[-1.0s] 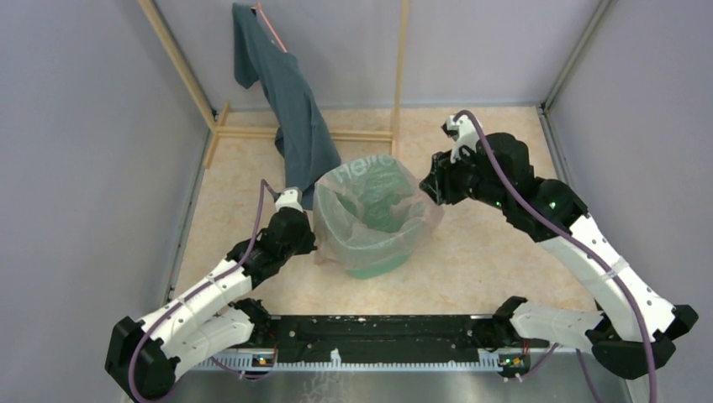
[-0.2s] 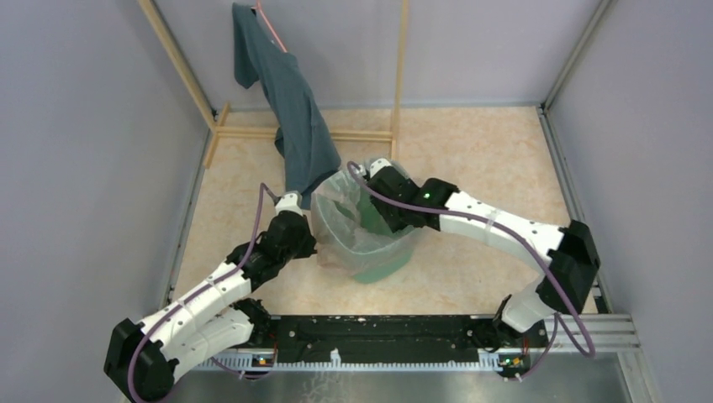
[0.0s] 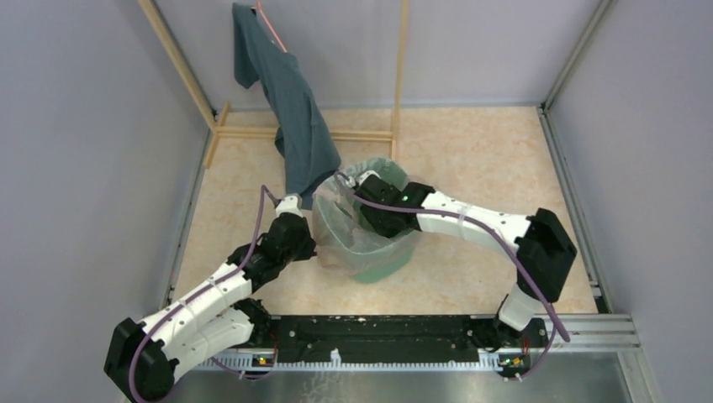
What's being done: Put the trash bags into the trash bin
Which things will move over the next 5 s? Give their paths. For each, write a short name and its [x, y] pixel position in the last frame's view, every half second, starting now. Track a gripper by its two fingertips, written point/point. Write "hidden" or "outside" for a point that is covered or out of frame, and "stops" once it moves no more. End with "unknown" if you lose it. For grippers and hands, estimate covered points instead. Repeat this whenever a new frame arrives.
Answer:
green bin lined with translucent trash bag: [365, 218] [366, 220] [365, 218] [363, 217] [352, 211] [337, 206] [333, 204] [336, 206] [338, 205] [338, 205] [278, 214]
robot's left gripper: [314, 243]/[314, 243] [313, 245]/[313, 245] [313, 246]/[313, 246] [310, 246]/[310, 246] [302, 246]/[302, 246] [289, 247]/[290, 247] [266, 251]/[283, 237] [238, 235]/[262, 220] [219, 204]/[250, 200] [230, 185]/[264, 192] [224, 185]/[259, 194]
robot's right gripper: [384, 232]/[392, 225] [370, 217]/[388, 206] [363, 232]/[363, 232] [347, 234]/[347, 234] [349, 244]/[350, 244] [335, 251]/[341, 246] [316, 217]/[335, 204] [317, 198]/[344, 177] [395, 171]/[425, 162] [398, 203]/[417, 209] [321, 223]/[342, 222]

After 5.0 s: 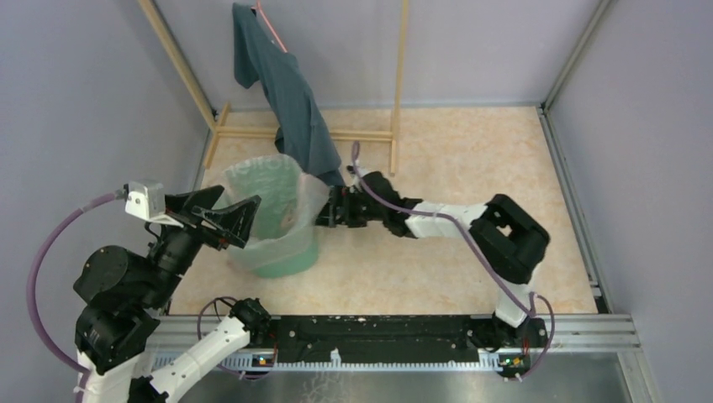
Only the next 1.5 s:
green bin lined with translucent trash bag: [274, 215] [215, 224] stops
robot's left gripper: [224, 185]/[258, 194] [223, 184]/[257, 194] [240, 163]/[276, 172] [234, 160]/[270, 167]
robot's right gripper: [314, 222]/[335, 222] [312, 236]/[337, 232] [425, 165]/[464, 154] [487, 157]/[526, 142]

